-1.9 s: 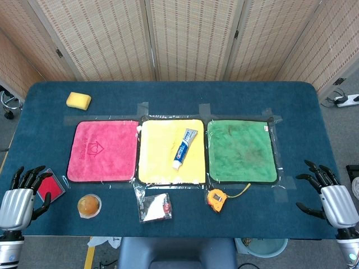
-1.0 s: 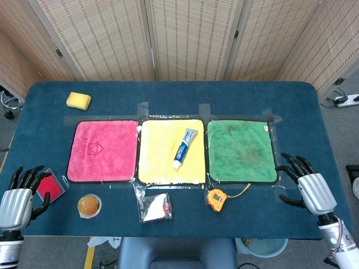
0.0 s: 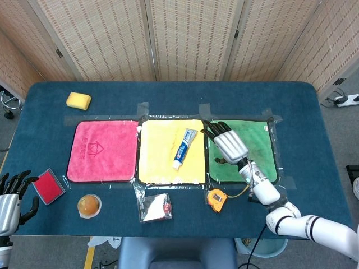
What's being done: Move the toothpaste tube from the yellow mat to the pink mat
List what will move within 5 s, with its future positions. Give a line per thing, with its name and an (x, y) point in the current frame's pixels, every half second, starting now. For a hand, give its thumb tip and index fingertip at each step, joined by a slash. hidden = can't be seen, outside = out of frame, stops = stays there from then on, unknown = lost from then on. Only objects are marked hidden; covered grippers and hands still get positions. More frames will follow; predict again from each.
blue and white toothpaste tube: (185, 149) (185, 149) (185, 149) (183, 149) (173, 152) (168, 155) (169, 155) (169, 156) (160, 158) stops
left robot hand: (36, 197)/(39, 178) (33, 198)/(36, 179) (32, 198)/(35, 180) (30, 199)/(33, 181) (28, 201)/(30, 183) (26, 202)/(28, 184) (31, 201)/(34, 183) (30, 201)/(33, 183) (25, 204)/(26, 187) (27, 198)/(31, 181) (57, 179)/(61, 155)
right robot hand: (215, 160)/(201, 131) (199, 153)/(182, 123) (193, 151)/(176, 121) (189, 152)/(171, 124) (172, 158)/(151, 131) (163, 161)/(138, 133) (188, 152)/(169, 123) (186, 153)/(167, 124) (167, 155)/(148, 128) (165, 155)/(144, 126) (192, 147)/(175, 115)

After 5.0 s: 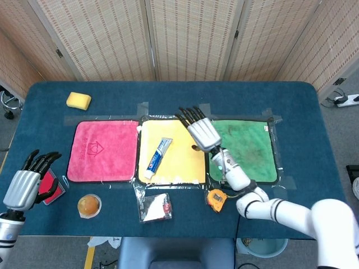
blue and white toothpaste tube: (158, 157) (158, 157) (158, 157) (158, 157) (158, 157) (158, 157) (151, 154) (136, 146) (129, 142) stops
left robot hand: (57, 179)/(61, 155) (100, 169)/(114, 154) (136, 168)/(154, 159) (157, 171)/(172, 165) (157, 171)/(169, 165) (157, 172)/(167, 166) (150, 169)/(159, 162) (132, 164)/(139, 156) (120, 157)/(126, 149) (132, 148)/(140, 138) (143, 146)/(152, 135)
right robot hand: (192, 147)/(175, 115) (239, 160)/(228, 123) (260, 166)/(251, 129) (263, 168)/(255, 130) (264, 169)/(258, 131) (267, 170)/(261, 132) (268, 170)/(263, 132) (268, 170)/(263, 131) (267, 169)/(263, 131) (268, 169)/(264, 130) (271, 170)/(268, 131)

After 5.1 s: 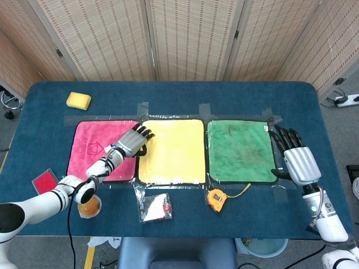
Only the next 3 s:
blue and white toothpaste tube: (127, 141) (126, 142) (118, 145) (113, 148) stops
left robot hand: (145, 146)/(154, 135) (144, 144)/(150, 137) (138, 144)/(142, 138) (130, 140)/(135, 132) (110, 128)/(119, 117) (72, 140)/(79, 124) (45, 165)/(50, 147)
right robot hand: (271, 170)/(269, 131) (274, 171)/(271, 132) (274, 171)/(272, 132) (275, 171)/(273, 133) (279, 176)/(276, 136) (286, 184)/(286, 143) (294, 196)/(297, 155)

